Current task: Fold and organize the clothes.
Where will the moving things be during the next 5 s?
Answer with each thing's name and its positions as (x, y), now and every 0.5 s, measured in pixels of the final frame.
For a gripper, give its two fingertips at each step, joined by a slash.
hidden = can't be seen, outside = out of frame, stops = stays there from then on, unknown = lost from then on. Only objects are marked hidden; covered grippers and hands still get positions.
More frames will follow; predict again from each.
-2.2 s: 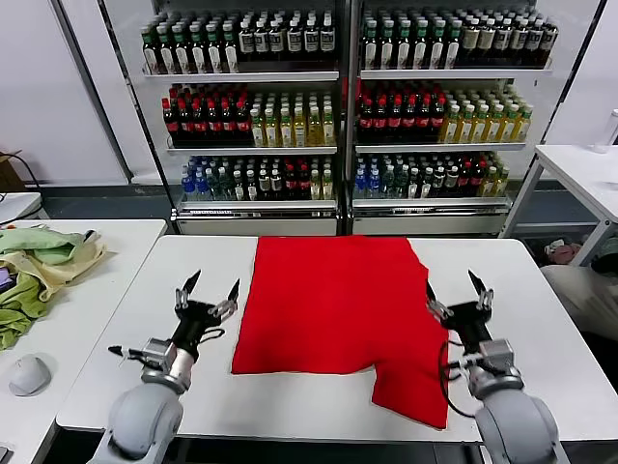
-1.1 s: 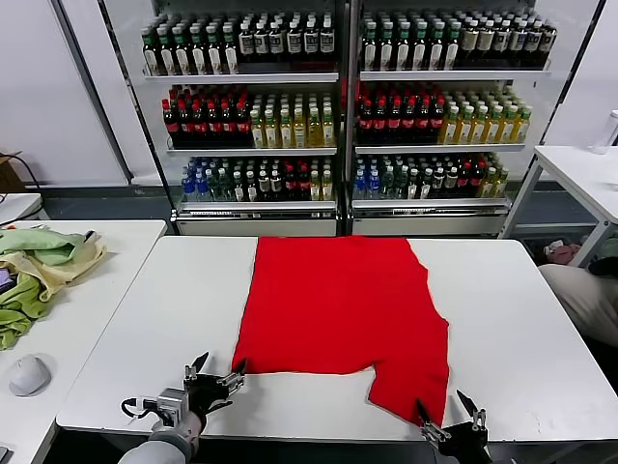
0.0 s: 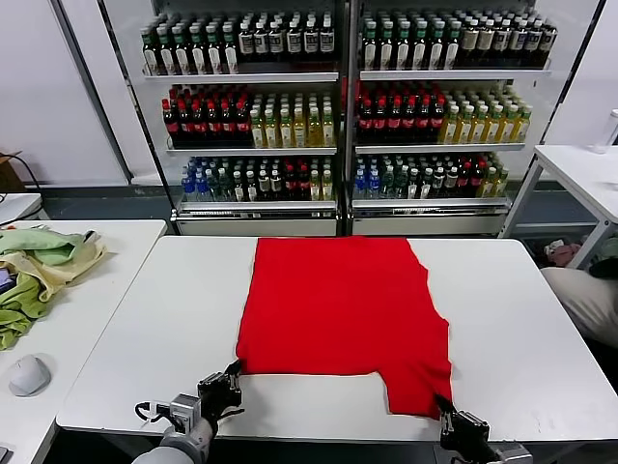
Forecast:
red T-shirt: (345, 315) (333, 325) (328, 318) (329, 313) (330, 308) (330, 305) (330, 305) (330, 305) (332, 312) (320, 334) (316, 348)
robot's left gripper: (234, 365)/(236, 366) (203, 381)/(205, 381) (213, 335)/(216, 336) (227, 315)/(230, 315) (223, 310)/(232, 311) (199, 315)/(229, 319) (192, 329)/(224, 332) (216, 339)/(227, 340) (218, 358)/(220, 358) (196, 386)/(198, 387) (177, 377)/(193, 381)
robot's right gripper: (437, 392)/(434, 393) (430, 399)/(427, 400) (431, 340)/(427, 341) (423, 330)/(419, 330) (424, 327)/(411, 329) (442, 342)/(406, 347) (433, 360)/(403, 363) (420, 365)/(413, 366) (422, 373)/(418, 373) (422, 392)/(418, 393) (435, 385)/(414, 390)

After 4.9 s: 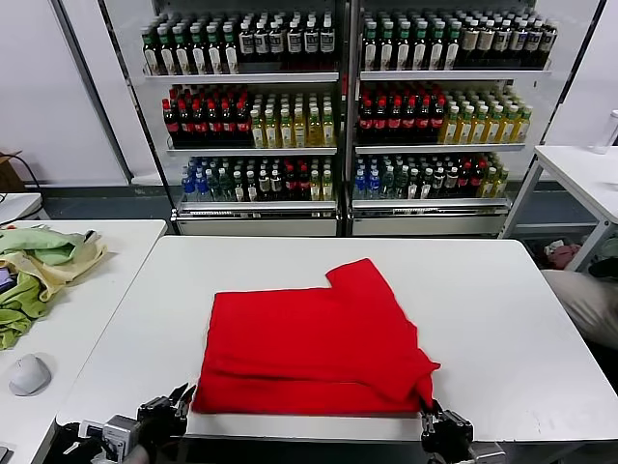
red T-shirt: (316, 348) (316, 350) (316, 350) (316, 350) (316, 350) (315, 350) (314, 349) (313, 351) (311, 359) (308, 368) (310, 371)
robot's left gripper: (181, 383)/(193, 386) (173, 345)/(209, 353) (196, 309)/(231, 316) (194, 296)/(225, 302) (192, 293)/(223, 298) (200, 294)/(225, 298) (217, 298)/(224, 300) (217, 296)/(218, 296) (209, 313)/(211, 313) (203, 331)/(205, 332) (206, 345)/(207, 345)
robot's right gripper: (431, 392)/(415, 396) (440, 336)/(400, 344) (409, 279)/(374, 283) (393, 255)/(361, 258) (384, 258)/(354, 259) (376, 260)/(354, 261) (365, 260)/(361, 261) (377, 253)/(374, 253) (391, 291)/(388, 291) (404, 318)/(401, 318) (413, 338)/(410, 338)

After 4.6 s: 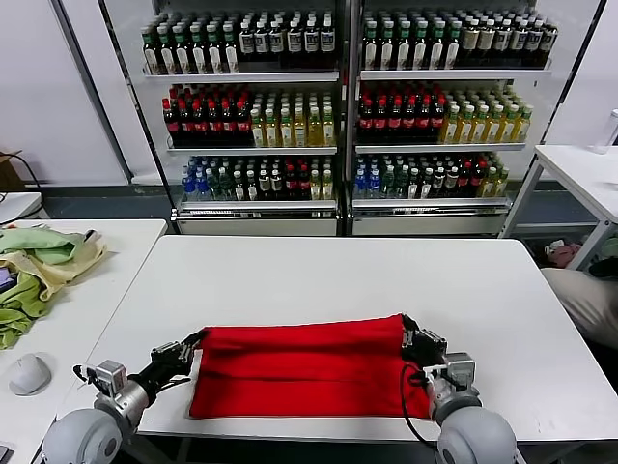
red T-shirt: (308, 369) (310, 371) (311, 372) (311, 372) (311, 372) (309, 371) (291, 368) (252, 361) (231, 357) (239, 358) (244, 359)
robot's left gripper: (204, 335)/(206, 336) (206, 346)/(208, 347) (192, 337)/(208, 343) (183, 347)/(221, 348) (194, 367)/(226, 363) (211, 365)/(219, 364) (167, 340)/(170, 340) (104, 320)/(108, 320) (209, 321)/(212, 321) (256, 329)/(262, 329) (238, 308)/(267, 307)
robot's right gripper: (405, 321)/(403, 322) (413, 344)/(410, 345) (422, 357)/(400, 360) (428, 354)/(386, 361) (427, 352)/(385, 360) (428, 352)/(386, 360) (433, 346)/(390, 354) (430, 342)/(387, 349) stops

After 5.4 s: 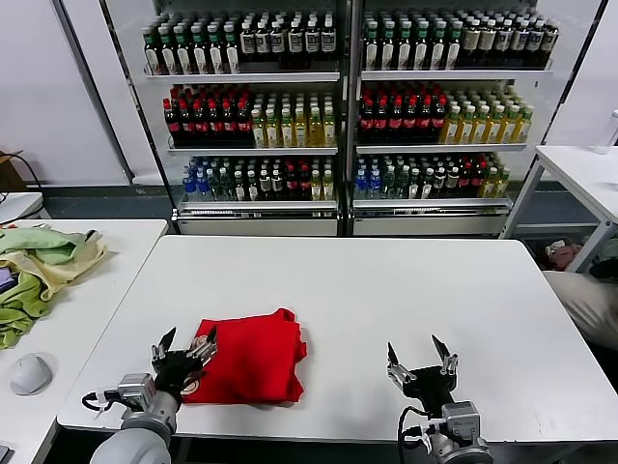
red T-shirt: (244, 359) (244, 359) (244, 359) (205, 348) (169, 334) (213, 335) (252, 331) (274, 337) (274, 337) (284, 336) (299, 335)
robot's left gripper: (174, 333)/(214, 330) (173, 347)/(210, 343) (192, 353)/(209, 350) (171, 334)/(174, 333) (148, 295)/(152, 294) (257, 316)/(260, 316) (284, 299)/(296, 298) (231, 263)/(271, 266) (169, 256)/(215, 264) (157, 259)/(203, 268) (159, 257)/(205, 267)
robot's right gripper: (433, 339)/(389, 347) (434, 340)/(390, 347) (434, 340)/(390, 348) (436, 338)/(392, 345) (436, 337)/(393, 344) (436, 338)/(392, 344) (438, 333)/(394, 340) (413, 327)/(371, 334) (357, 338)/(321, 343) (327, 344)/(306, 346) (331, 336)/(327, 336)

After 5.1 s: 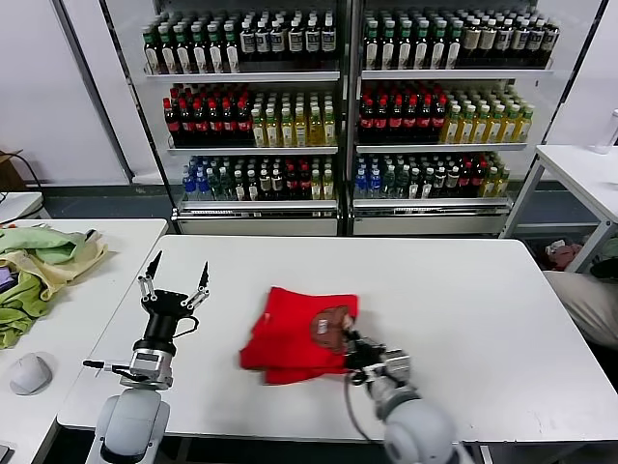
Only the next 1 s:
red T-shirt: (302, 334) (370, 320) (373, 322)
robot's left gripper: (159, 255)/(204, 265) (177, 247)/(222, 260) (198, 233)/(240, 250)
robot's right gripper: (346, 330)/(343, 331) (419, 311)/(408, 314) (467, 280)/(432, 289)

